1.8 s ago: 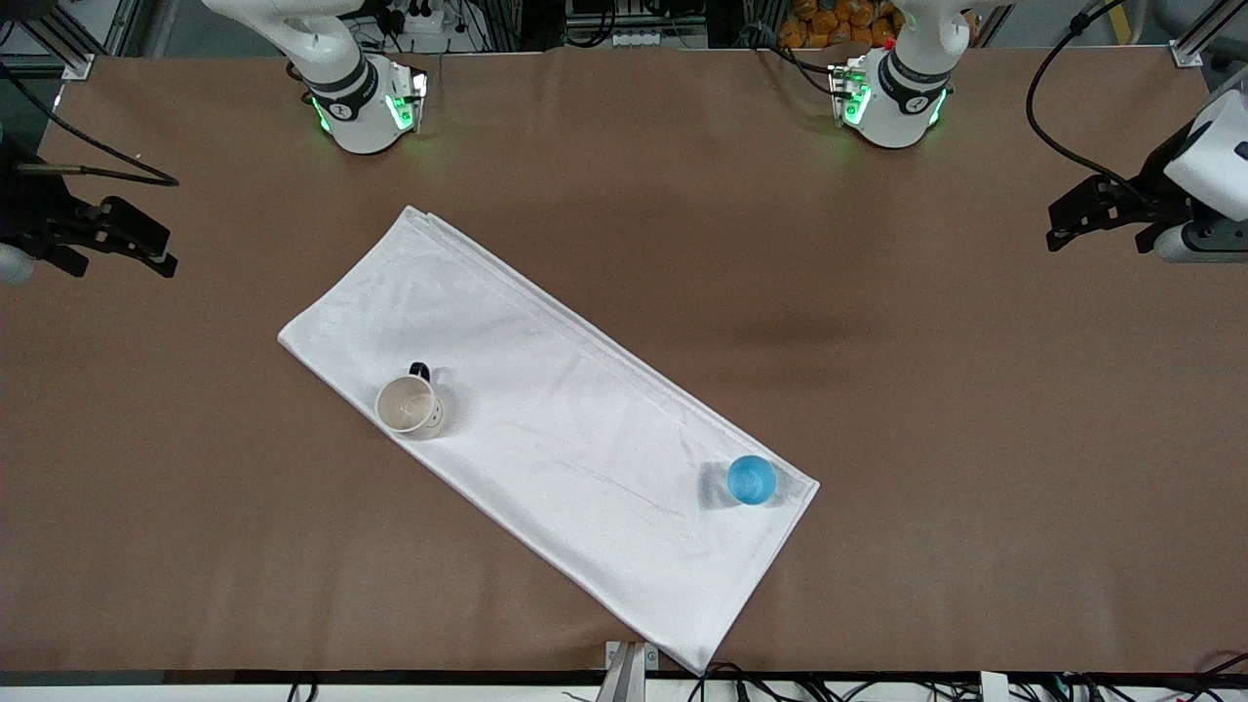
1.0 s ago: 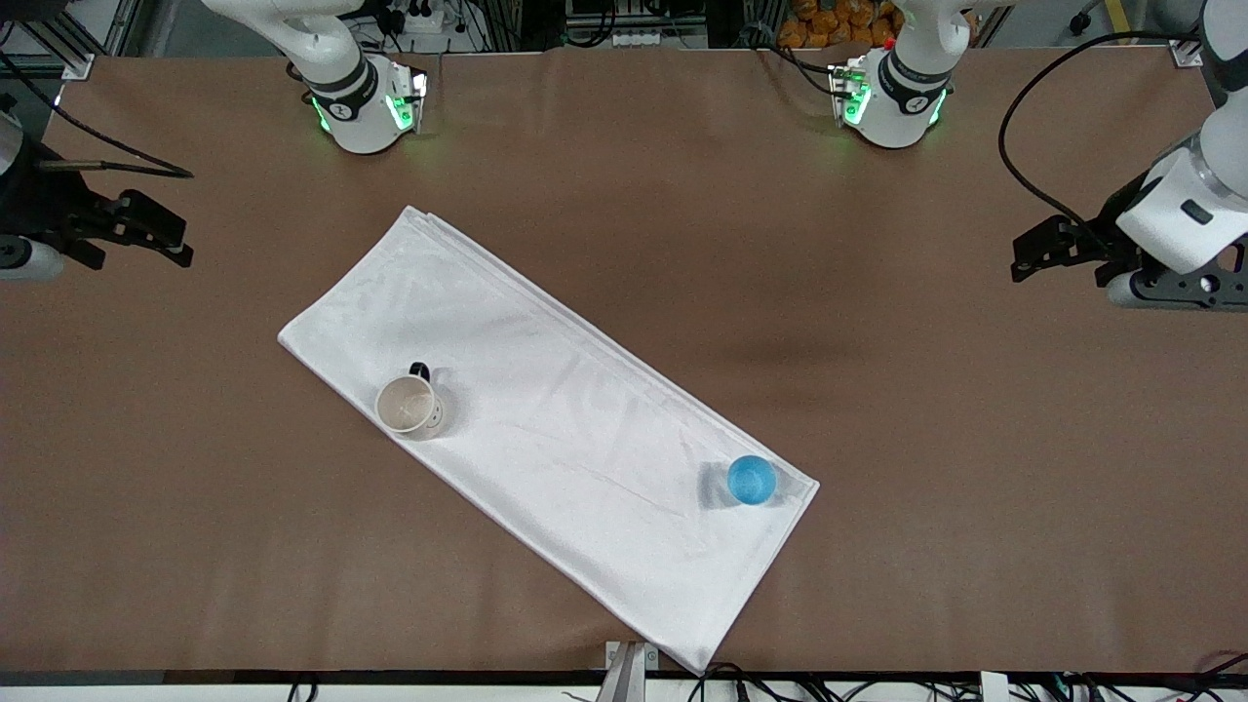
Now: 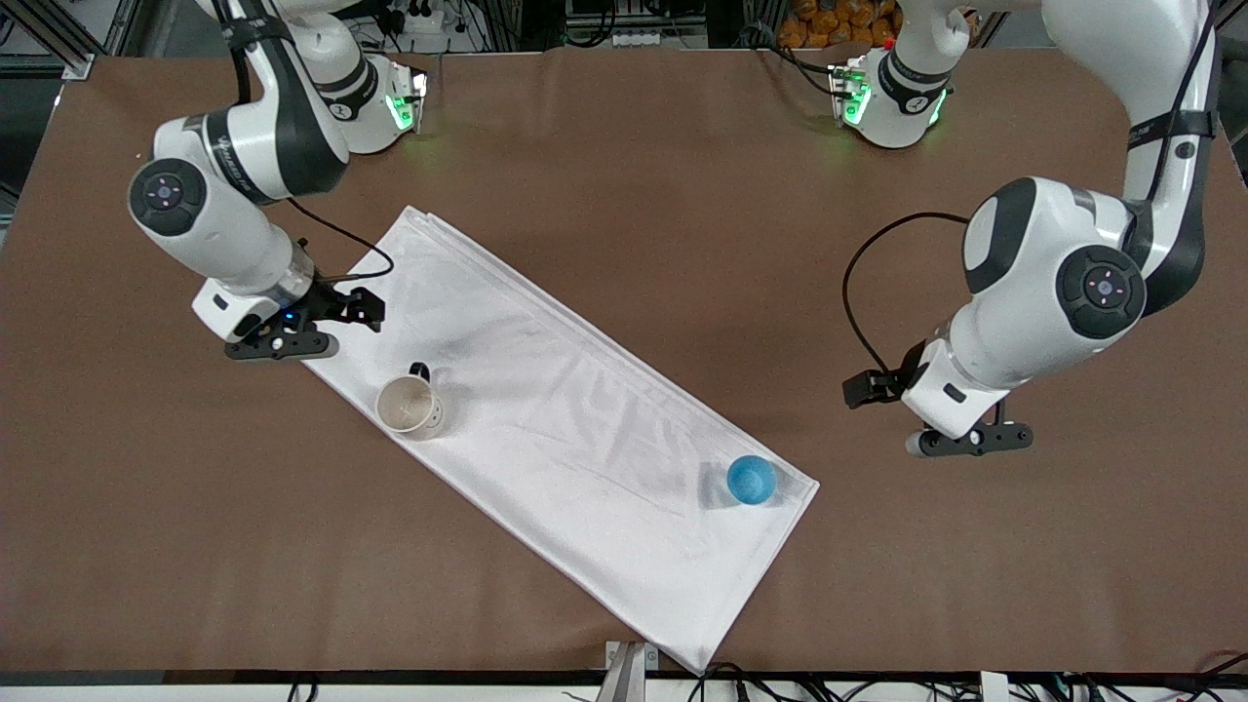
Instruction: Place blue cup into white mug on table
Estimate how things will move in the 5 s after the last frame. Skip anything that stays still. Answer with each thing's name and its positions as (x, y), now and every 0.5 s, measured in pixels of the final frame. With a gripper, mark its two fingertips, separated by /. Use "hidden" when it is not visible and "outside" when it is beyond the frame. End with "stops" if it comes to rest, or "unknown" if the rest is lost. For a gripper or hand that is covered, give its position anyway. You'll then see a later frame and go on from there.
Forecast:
white mug: (409, 404) (409, 404) (409, 404) (415, 405) (456, 395) (548, 352) (642, 332) (679, 327) (708, 324) stops
blue cup: (751, 480) (751, 480) (751, 480) (751, 480) (752, 474) (755, 464) (766, 449) (756, 404) (745, 365) (735, 357) (726, 350)
robot's left gripper: (853, 403)/(916, 397) (789, 446)/(844, 435) (763, 457)/(815, 445) (754, 468)/(804, 457) (747, 464)/(784, 455) (768, 465)/(772, 464) (782, 449)/(785, 449) (777, 381)/(780, 380) (776, 368)/(779, 368) (782, 365)/(785, 364) (765, 354)/(767, 353)
robot's right gripper: (314, 332)/(374, 327) (369, 354)/(423, 352) (386, 367)/(435, 366) (410, 373)/(421, 373) (444, 368)/(455, 368) (550, 314)/(561, 315) (645, 298)/(656, 300) (689, 289)/(700, 290) (707, 294)/(717, 295) (694, 289)/(728, 291) (697, 242)/(754, 245)

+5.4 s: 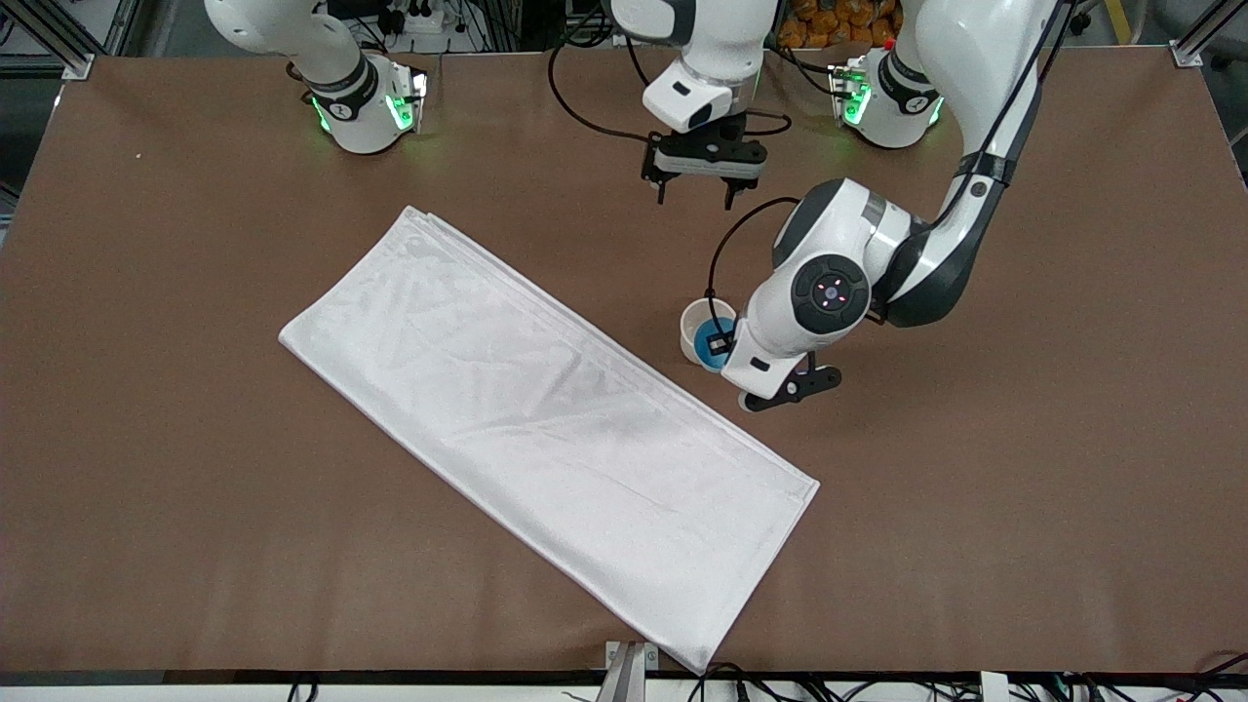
robot's left gripper: (738, 342)/(740, 342) (724, 325)/(726, 324) (730, 314)/(732, 314) (727, 316)/(729, 315) (715, 324)/(751, 314) (764, 353)/(821, 344) (899, 398)/(962, 395) (944, 369)/(1013, 366) (991, 302)/(1068, 297) (1032, 258)/(1116, 256) (1031, 243)/(1113, 243)
robot's right gripper: (663, 200)/(724, 206) (567, 168)/(643, 171) (385, 191)/(472, 187) (257, 234)/(343, 234) (149, 263)/(233, 270) (103, 277)/(186, 283) (101, 290)/(180, 297) (101, 294)/(181, 297) (91, 286)/(172, 287) (81, 273)/(165, 268) (86, 270)/(169, 264)

